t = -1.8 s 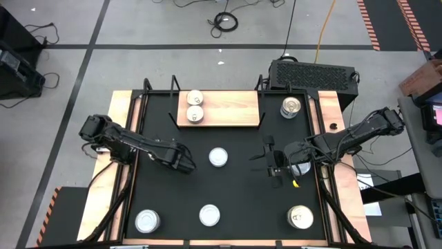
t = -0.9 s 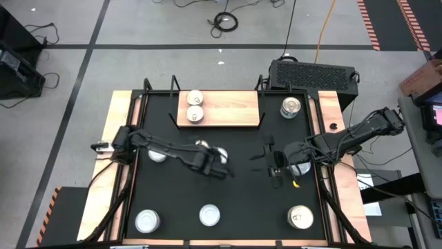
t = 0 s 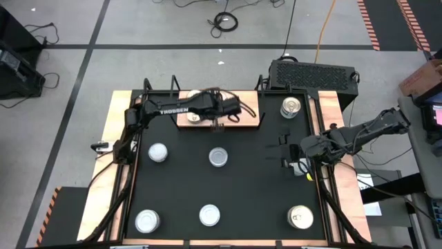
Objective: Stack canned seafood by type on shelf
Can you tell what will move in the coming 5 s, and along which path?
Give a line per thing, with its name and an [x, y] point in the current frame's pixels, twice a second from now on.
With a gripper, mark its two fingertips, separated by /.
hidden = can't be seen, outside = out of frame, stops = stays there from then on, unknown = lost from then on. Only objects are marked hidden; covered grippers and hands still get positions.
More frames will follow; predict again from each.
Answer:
left gripper: [221, 93]/[222, 111] [219, 93]/[220, 111] [217, 93]/[218, 111] [215, 93]/[215, 111] [223, 100]/[223, 121] [222, 136]/[220, 159] [196, 173]/[184, 192] [201, 185]/[189, 203] [205, 162]/[198, 182] [216, 154]/[212, 175] [242, 174]/[236, 190]
right gripper: [265, 147]/[266, 158] [266, 146]/[267, 158] [266, 146]/[267, 158] [267, 146]/[268, 158] [266, 146]/[267, 158] [265, 146]/[267, 158] [258, 150]/[259, 162] [259, 154]/[260, 165] [268, 148]/[269, 158] [276, 146]/[276, 156] [278, 149]/[280, 156]

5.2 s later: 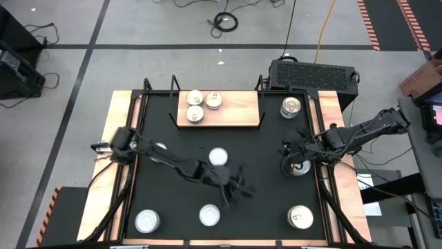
gold pull-tab can: [300, 217] [300, 217] [300, 217] [300, 217] [300, 217] [300, 217] [300, 217] [300, 217] [298, 214] [287, 206] [271, 197]
gold pull-tab can: [298, 216] [298, 216] [298, 216] [298, 216] [298, 216] [298, 216] [298, 216] [298, 216] [295, 215] [285, 208] [269, 199]
left gripper: [256, 188]/[247, 201] [283, 203]/[278, 210] [291, 213]/[287, 219] [269, 198]/[264, 206] [240, 176]/[234, 188] [213, 160]/[209, 180] [231, 165]/[227, 176] [235, 168]/[231, 174] stops
right gripper: [278, 150]/[280, 157] [279, 145]/[281, 154] [280, 143]/[281, 152] [278, 159]/[281, 168] [276, 179]/[282, 188] [285, 205]/[293, 222] [298, 207]/[292, 226] [300, 207]/[292, 226] [298, 205]/[290, 224] [288, 198]/[280, 217] [272, 189]/[265, 208]

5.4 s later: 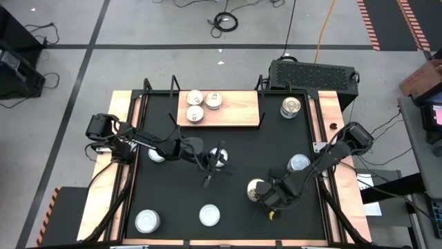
gold pull-tab can: [258, 190] [258, 190] [258, 190] [258, 189] [259, 189] [259, 189] [259, 184] [257, 177] [253, 171] [232, 140] [216, 117]
left gripper: [233, 167]/[230, 174] [234, 173]/[231, 179] [244, 181]/[237, 193] [258, 182]/[248, 201] [260, 182]/[251, 201] [262, 181]/[254, 201] [263, 177]/[255, 196] [261, 170]/[253, 189] [256, 163]/[249, 182] [234, 132]/[230, 151] [216, 108]/[215, 127]
right gripper: [259, 182]/[253, 201] [265, 184]/[259, 207] [271, 190]/[264, 209] [269, 187]/[263, 202] stops

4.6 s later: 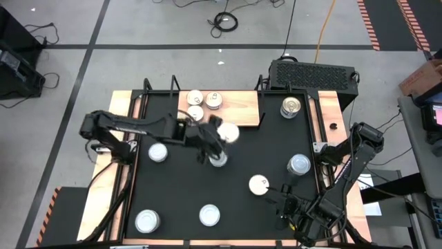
gold pull-tab can: [227, 133] [213, 113] stops
left gripper: [229, 124]/[225, 143] [213, 104]/[213, 122] [215, 107]/[214, 125] [215, 108]/[215, 125] [215, 107]/[215, 124] [214, 105]/[214, 123] [213, 104]/[213, 124] [225, 137]/[219, 159] [239, 162]/[231, 182] [253, 182]/[242, 201] [259, 180]/[248, 201]
right gripper: [267, 187]/[263, 199] [267, 187]/[264, 199] [267, 187]/[264, 199] [267, 187]/[264, 199] [267, 187]/[264, 199] [267, 187]/[264, 199] [267, 187]/[264, 199] [266, 187]/[264, 200] [269, 179]/[267, 193] [272, 169]/[269, 183] [269, 174]/[267, 187]

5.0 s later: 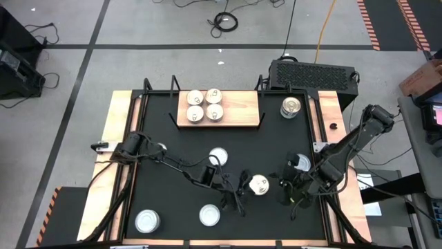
gold pull-tab can: [258, 185] [258, 185] [258, 184] [256, 178] [252, 171] [243, 158] [224, 135] [205, 108] [196, 94] stops
left gripper: [259, 180]/[248, 201] [262, 176]/[253, 196] [262, 177]/[254, 195] [260, 171]/[252, 190] [255, 163]/[248, 182] [246, 151]/[240, 169] [225, 126]/[221, 145] [203, 100]/[205, 119] [194, 86]/[198, 104] stops
right gripper: [269, 174]/[267, 187] [269, 174]/[267, 187] [269, 174]/[267, 187] [268, 174]/[267, 187] [268, 174]/[267, 187] [268, 174]/[267, 187] [268, 174]/[267, 187] [266, 172]/[266, 185] [264, 169]/[264, 181] stops

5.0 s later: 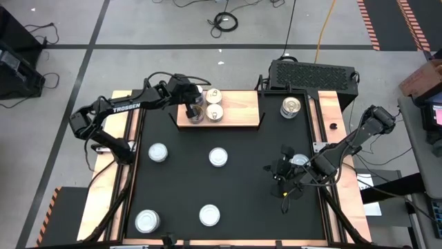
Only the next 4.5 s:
left gripper: [192, 86]/[197, 103] [190, 88]/[195, 105] [190, 88]/[195, 105] [190, 86]/[195, 107] [190, 84]/[196, 107] [190, 85]/[196, 108] [189, 86]/[194, 109] [183, 134]/[178, 154] [177, 183]/[162, 199] [161, 214]/[142, 225]
right gripper: [263, 167]/[264, 181] [263, 167]/[264, 181] [263, 167]/[264, 181] [263, 167]/[264, 181] [263, 167]/[264, 181] [263, 167]/[264, 181] [263, 167]/[264, 181] [259, 167]/[260, 179] [254, 166]/[256, 178] [249, 172]/[251, 184]

